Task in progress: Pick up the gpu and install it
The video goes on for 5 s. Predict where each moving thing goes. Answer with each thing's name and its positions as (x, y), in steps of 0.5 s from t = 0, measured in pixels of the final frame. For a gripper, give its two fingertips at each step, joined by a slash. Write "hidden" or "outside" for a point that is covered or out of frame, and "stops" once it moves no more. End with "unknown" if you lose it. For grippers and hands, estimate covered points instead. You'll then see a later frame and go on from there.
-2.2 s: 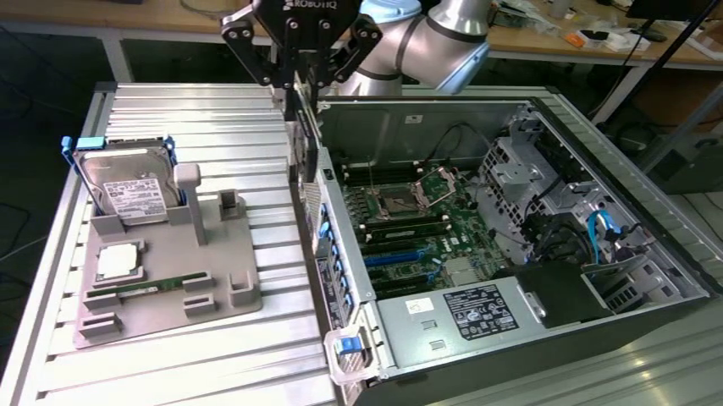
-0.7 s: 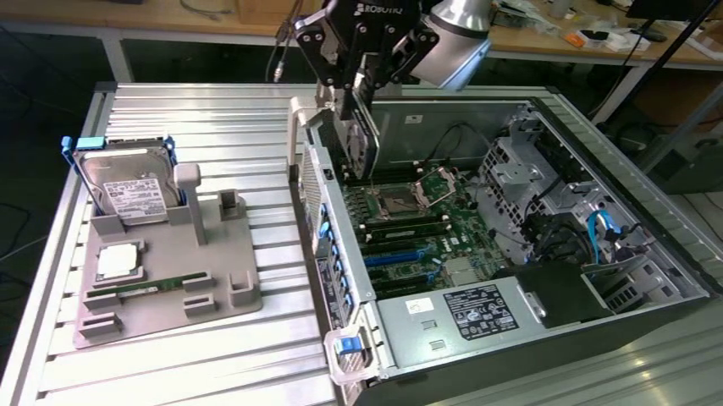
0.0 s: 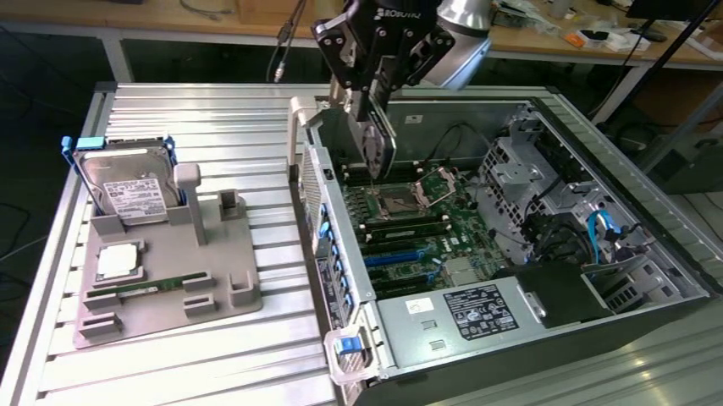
graphics card: (372, 130) (393, 128) (414, 127) (431, 125) (447, 124) (459, 123) stops
gripper: (378, 113)/(363, 114) (399, 113)/(384, 114) (417, 113)/(403, 114) (436, 113)/(422, 114) (453, 112)/(440, 113) (470, 112)/(457, 113) stops

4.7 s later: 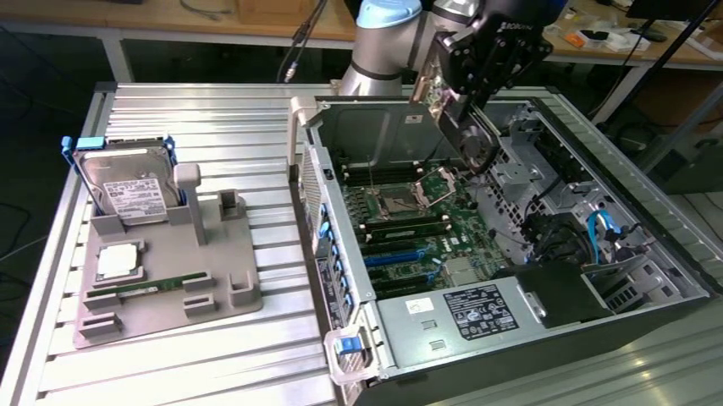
graphics card: (462, 121) (461, 120) (459, 119) (456, 117) (455, 116) (453, 116) (452, 116) stops

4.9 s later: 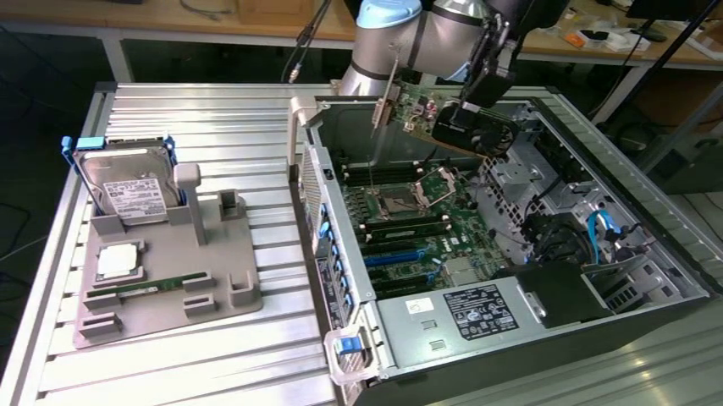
graphics card: (447, 118) (447, 120) (446, 122) (446, 123) (446, 125) (447, 129) (450, 135) (440, 168) (433, 193) (428, 203) (424, 214)
gripper: (462, 111)/(461, 120) (461, 112)/(462, 121) (460, 112)/(463, 122) (460, 113)/(464, 122) (459, 114)/(464, 123) (459, 114)/(465, 124) (462, 119)/(470, 128) (459, 150)/(465, 160) (447, 192)/(452, 202) (435, 209)/(440, 220) (431, 213)/(435, 223)

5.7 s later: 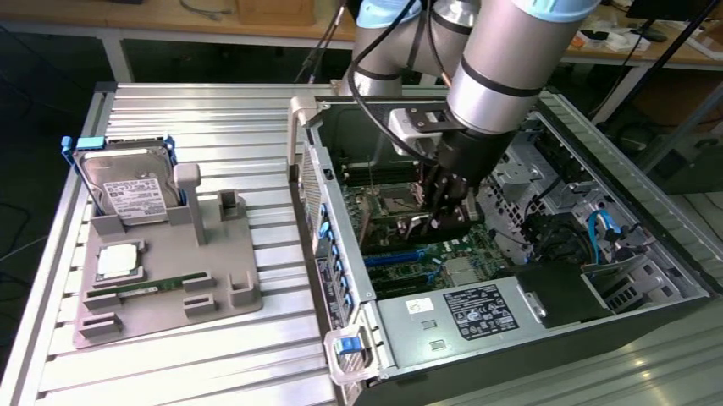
graphics card: (417, 229) (413, 231) (409, 234) (404, 237) (402, 238) stops
gripper: (426, 218)/(430, 228) (423, 222)/(427, 232) (419, 224)/(423, 235) (416, 226)/(420, 236) stops

